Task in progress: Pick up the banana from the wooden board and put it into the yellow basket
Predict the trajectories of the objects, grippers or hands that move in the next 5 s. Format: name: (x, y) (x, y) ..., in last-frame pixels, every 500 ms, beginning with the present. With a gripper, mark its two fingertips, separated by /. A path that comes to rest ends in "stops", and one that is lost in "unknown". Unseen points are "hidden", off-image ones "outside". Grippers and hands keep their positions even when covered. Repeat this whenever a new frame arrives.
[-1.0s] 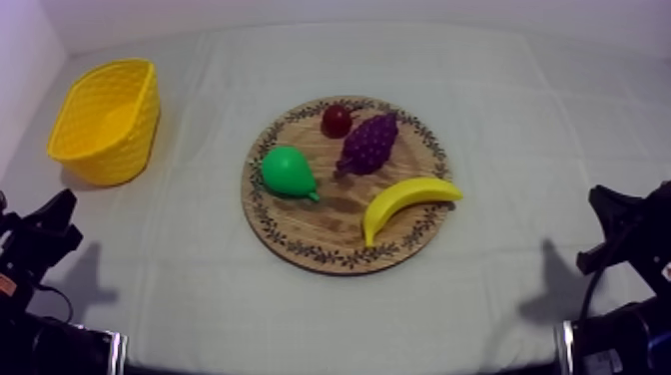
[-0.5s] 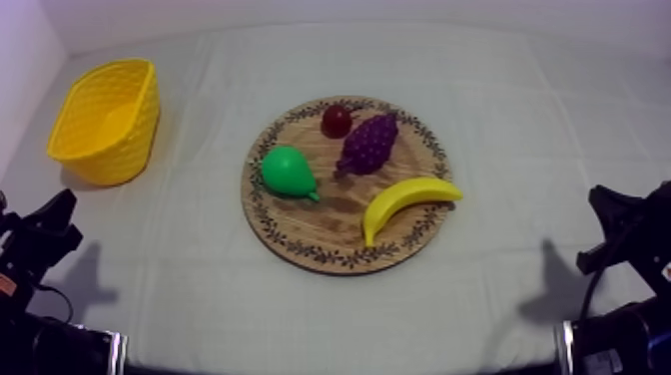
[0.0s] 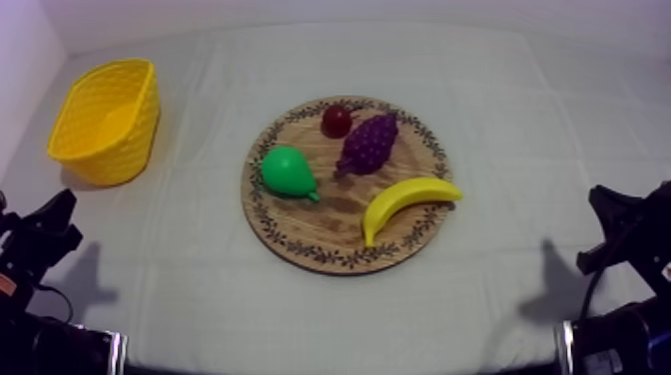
robot's left gripper: (73, 196)/(73, 196) (74, 171)/(74, 171) (101, 45)/(101, 45) (303, 36)/(303, 36) (337, 146)/(338, 146) (324, 150)/(343, 169) (314, 152)/(351, 196) (344, 162)/(377, 202) (370, 172)/(403, 210) (377, 178)/(407, 208) (380, 189)/(403, 210)

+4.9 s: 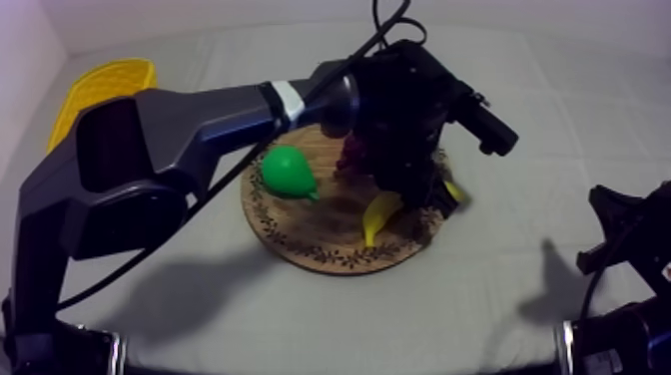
yellow banana: (405, 198) (409, 200) (384, 137) (287, 129) (189, 121) (92, 113) (103, 123) (109, 123) stops
robot's left gripper: (380, 184)/(406, 208) (383, 192)/(404, 210) (349, 133)/(374, 150) (201, 55)/(227, 62) (111, 77)/(134, 77) (83, 118)/(105, 116) (96, 133)/(117, 130) (95, 135)/(122, 130) (113, 109)/(129, 107) (98, 87)/(98, 87) (69, 164)/(69, 164)

